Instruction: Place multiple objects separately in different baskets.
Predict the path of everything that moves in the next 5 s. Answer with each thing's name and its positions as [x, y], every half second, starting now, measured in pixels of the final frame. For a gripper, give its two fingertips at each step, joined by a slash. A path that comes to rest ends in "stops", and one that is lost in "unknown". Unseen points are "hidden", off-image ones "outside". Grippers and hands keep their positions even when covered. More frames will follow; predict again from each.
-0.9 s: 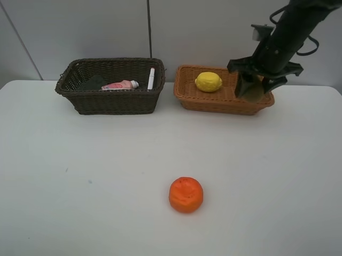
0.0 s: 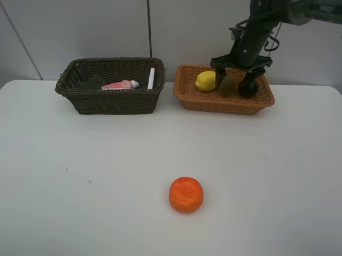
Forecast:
black robot gripper: [218, 86]/[244, 86] [201, 124]/[230, 114] [183, 162]/[216, 142] [166, 204]/[198, 174] [171, 200]/[199, 175] [171, 204]/[200, 179] [176, 212]/[198, 185] [181, 218]/[195, 189] [181, 219]/[194, 189] [180, 219]/[194, 189] [181, 210]/[195, 183]

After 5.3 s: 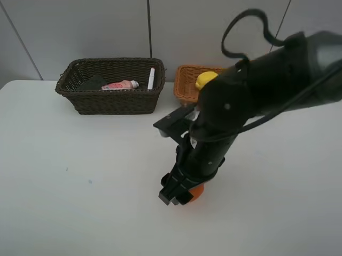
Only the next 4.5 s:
orange fruit: [186, 185] [208, 108] [242, 72] [239, 83] [235, 94] stops
black robot gripper: [182, 204]/[196, 179] [201, 122]/[218, 107] [236, 74]/[260, 72] [254, 80]/[283, 81] [272, 85]/[306, 90] [302, 117]/[332, 120] outside outside outside outside

